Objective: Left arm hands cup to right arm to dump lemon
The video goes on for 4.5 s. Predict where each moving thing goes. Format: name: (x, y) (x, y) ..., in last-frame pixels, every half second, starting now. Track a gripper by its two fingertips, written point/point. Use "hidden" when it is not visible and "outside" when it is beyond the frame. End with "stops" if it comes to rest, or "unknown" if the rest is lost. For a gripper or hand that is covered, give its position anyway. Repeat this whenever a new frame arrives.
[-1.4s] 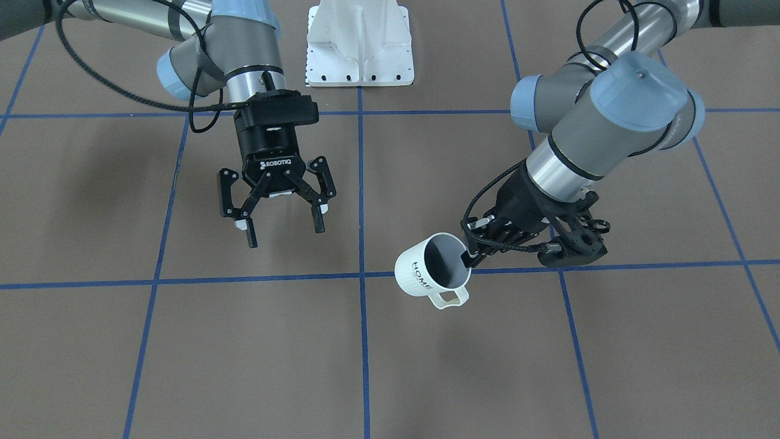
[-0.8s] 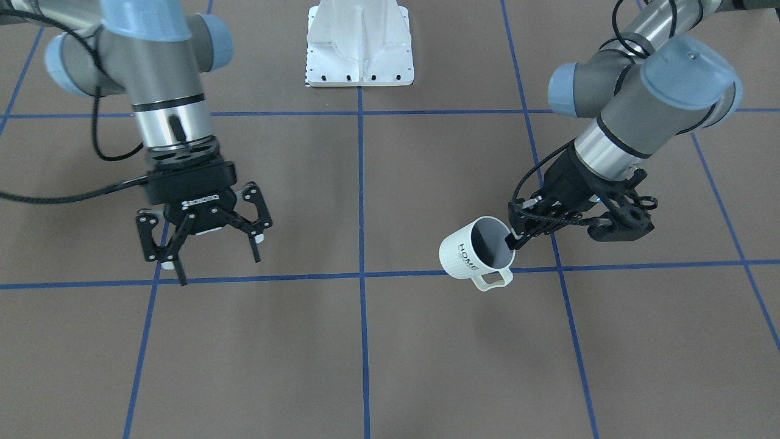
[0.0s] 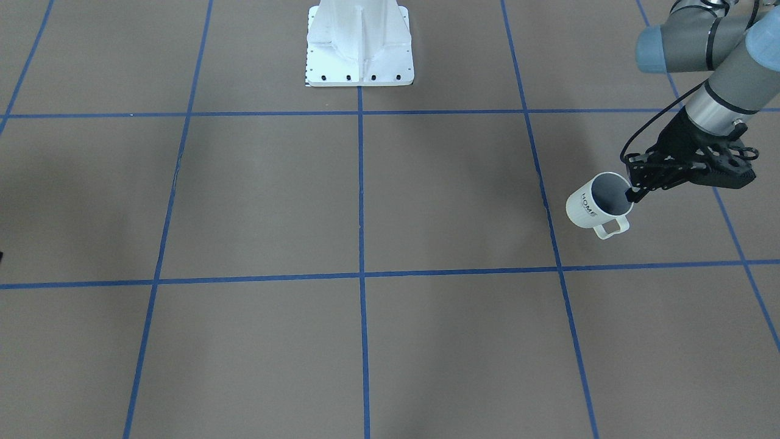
white mug: (600, 202) (620, 194) (634, 201) (641, 206) stops
robot's left gripper: (631, 199)/(629, 199) (658, 187)/(656, 187) (671, 195)/(669, 195) (675, 201)/(664, 200) (738, 191)/(693, 184) outside outside outside stops

